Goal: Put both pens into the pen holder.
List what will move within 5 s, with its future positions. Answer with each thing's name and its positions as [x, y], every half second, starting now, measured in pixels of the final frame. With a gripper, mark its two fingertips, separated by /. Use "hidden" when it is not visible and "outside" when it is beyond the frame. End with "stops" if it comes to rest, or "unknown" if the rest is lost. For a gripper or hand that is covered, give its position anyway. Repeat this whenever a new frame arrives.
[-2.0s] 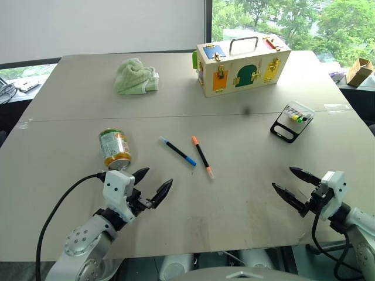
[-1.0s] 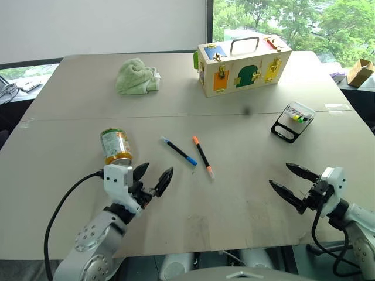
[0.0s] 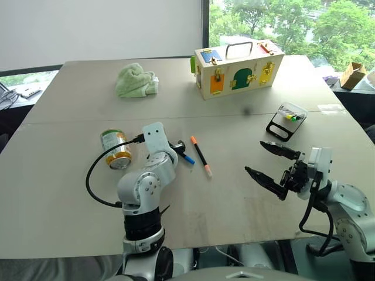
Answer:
black pen with blue ends: [179, 151] [185, 140] [190, 128] [213, 134] [218, 139] [218, 141] [224, 158] [229, 171] [232, 206] [230, 213] [231, 213]
left gripper: [161, 148]/[180, 144] [175, 130]/[189, 129] [190, 112]/[197, 113] [221, 117]/[225, 120] [227, 122]/[230, 126] [226, 124]/[230, 128] [224, 123]/[229, 131] [221, 121]/[227, 133] [216, 119]/[223, 132] [207, 132]/[213, 148] [196, 154]/[199, 179]
right gripper: [260, 141]/[245, 167] [248, 138]/[233, 162] [236, 135]/[222, 158] [210, 136]/[202, 150] [201, 139]/[198, 144] [201, 141]/[199, 146] [211, 147]/[204, 155] [217, 152]/[210, 160] [212, 151]/[205, 159] [220, 157]/[213, 171] [231, 172]/[226, 194]

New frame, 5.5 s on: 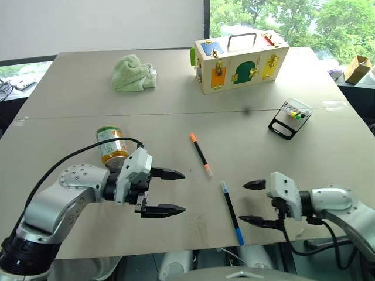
black pen with blue ends: [232, 213] [226, 212] [190, 210] [180, 210] [176, 210] [169, 210] [184, 182] [206, 148] [218, 140] [234, 139] [268, 124]
left gripper: [185, 177]/[186, 210] [188, 183]/[190, 216] [187, 180]/[200, 201] [185, 175]/[207, 187] [178, 182]/[193, 190] [174, 187]/[180, 190] [192, 160]/[196, 163] [212, 126]/[215, 129] [223, 118]/[225, 122] [221, 120]/[223, 130] [211, 115]/[219, 136]
right gripper: [243, 186]/[238, 217] [227, 185]/[229, 218] [236, 168]/[229, 194] [265, 159]/[254, 182] [265, 163]/[256, 191] [260, 172]/[257, 206] [242, 162]/[237, 191] [219, 150]/[210, 171] [206, 145]/[200, 155] [220, 135]/[217, 139] [257, 109]/[253, 114]

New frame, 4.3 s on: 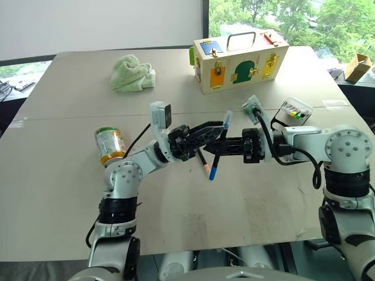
black pen with blue ends: [220, 145] [254, 130] [288, 114] [295, 113] [294, 116] stops
black pen with orange ends: [203, 157] [203, 157] [203, 157] [203, 157] [203, 157] [203, 157] [203, 157] [203, 157] [192, 155] [204, 149] [221, 142]
left gripper: [224, 122]/[225, 128] [215, 117]/[220, 133] [205, 112]/[216, 139] [200, 106]/[215, 132] [197, 106]/[213, 130] [174, 138]/[186, 162] [173, 151]/[189, 168] [189, 145]/[210, 153] [190, 146]/[198, 149] [207, 138]/[211, 141] [228, 128]/[231, 131]
right gripper: [204, 146]/[203, 149] [242, 119]/[238, 124] [280, 93]/[274, 99] [288, 89]/[281, 95] [297, 77]/[280, 88] [257, 116]/[242, 131] [222, 146]/[212, 161] [250, 141]/[238, 154] [257, 143]/[246, 157] [242, 144]/[234, 155] [224, 144]/[220, 150]

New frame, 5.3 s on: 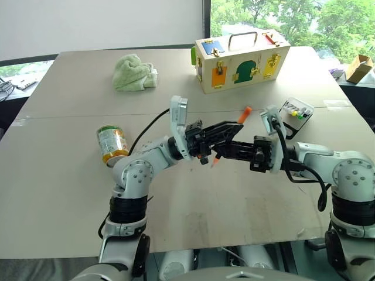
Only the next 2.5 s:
black pen with orange ends: [231, 138] [243, 128] [301, 104] [295, 109] [290, 114] [287, 117]
left gripper: [240, 122]/[244, 125] [223, 113]/[230, 121] [220, 99]/[229, 113] [219, 99]/[229, 113] [220, 101]/[229, 115] [220, 104]/[229, 118]
right gripper: [213, 145]/[211, 148] [231, 133]/[227, 137] [299, 83]/[292, 88] [301, 85]/[286, 94] [306, 84]/[282, 99] [304, 84]/[275, 102]

